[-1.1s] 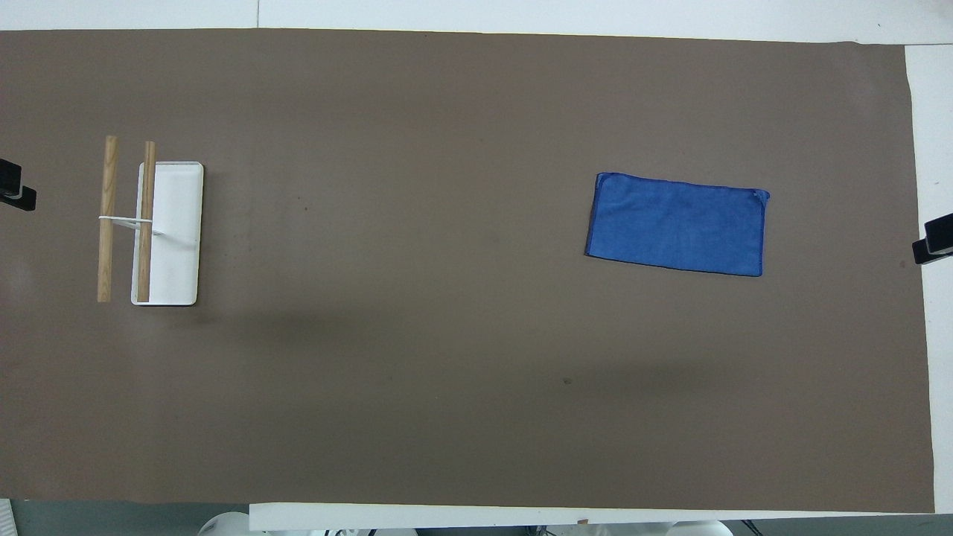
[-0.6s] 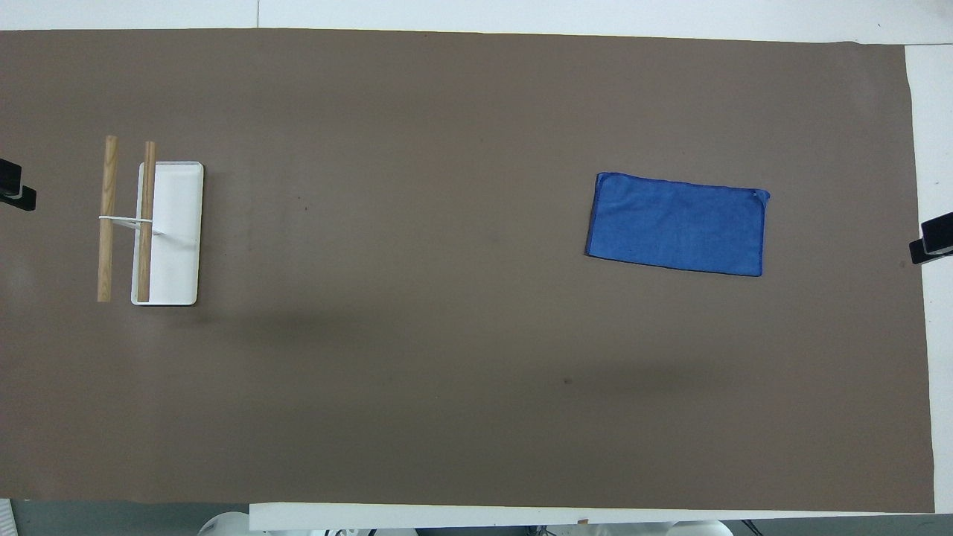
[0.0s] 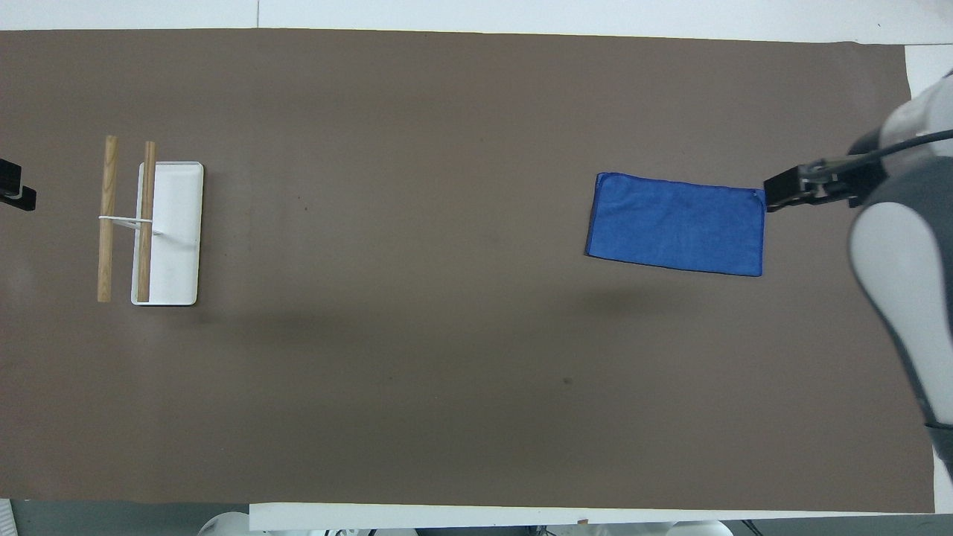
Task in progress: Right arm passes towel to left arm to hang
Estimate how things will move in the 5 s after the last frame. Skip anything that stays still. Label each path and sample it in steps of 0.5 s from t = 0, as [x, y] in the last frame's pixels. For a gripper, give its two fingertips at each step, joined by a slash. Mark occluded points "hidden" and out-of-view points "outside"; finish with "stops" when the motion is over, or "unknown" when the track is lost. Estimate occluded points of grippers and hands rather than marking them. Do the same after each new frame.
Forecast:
blue towel: [677, 223] [677, 223] [677, 223] [676, 225] [666, 222] [581, 229] [453, 244] [376, 259] [356, 269] [353, 272] [353, 264]
robot's left gripper: [24, 200]/outside [24, 200]/outside [24, 200]/outside [24, 200]/outside [24, 200]/outside [31, 198]/outside [193, 163]/[130, 204] [303, 202]/[268, 251] [326, 232]/[301, 264] [318, 255]/[317, 256] [319, 242]/[318, 243]
robot's right gripper: [844, 199]/[767, 203] [722, 216]/[666, 218] [700, 235]/[654, 239] [690, 237]/[661, 240] [672, 237]/[668, 238] [591, 206]/[586, 204] [451, 225]/[447, 221] [390, 243]/[386, 238] [366, 260]/[363, 255] [368, 260]/[364, 255] [377, 264]/[365, 246]

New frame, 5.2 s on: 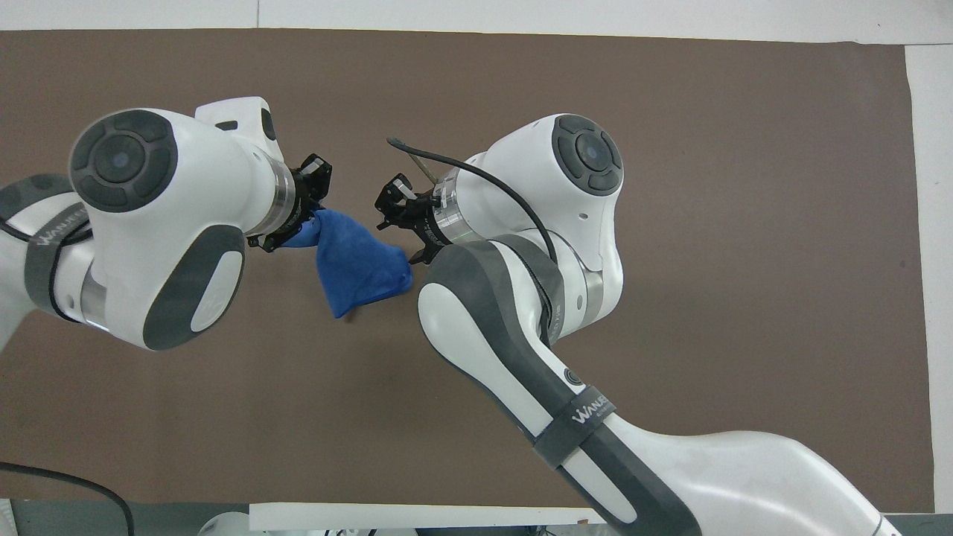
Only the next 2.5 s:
blue towel: [353, 261] [235, 196] [144, 173] [109, 177] [135, 179] [149, 179]
robot's left gripper: [316, 216]/[315, 217] [192, 127]/[192, 129] [31, 129]/[31, 130] outside [1, 190]/outside [45, 169]/outside
robot's right gripper: [405, 259]/[380, 230] [626, 183]/[563, 168] [898, 190]/[810, 189] outside/[918, 245] outside/[902, 248] outside/[908, 248]

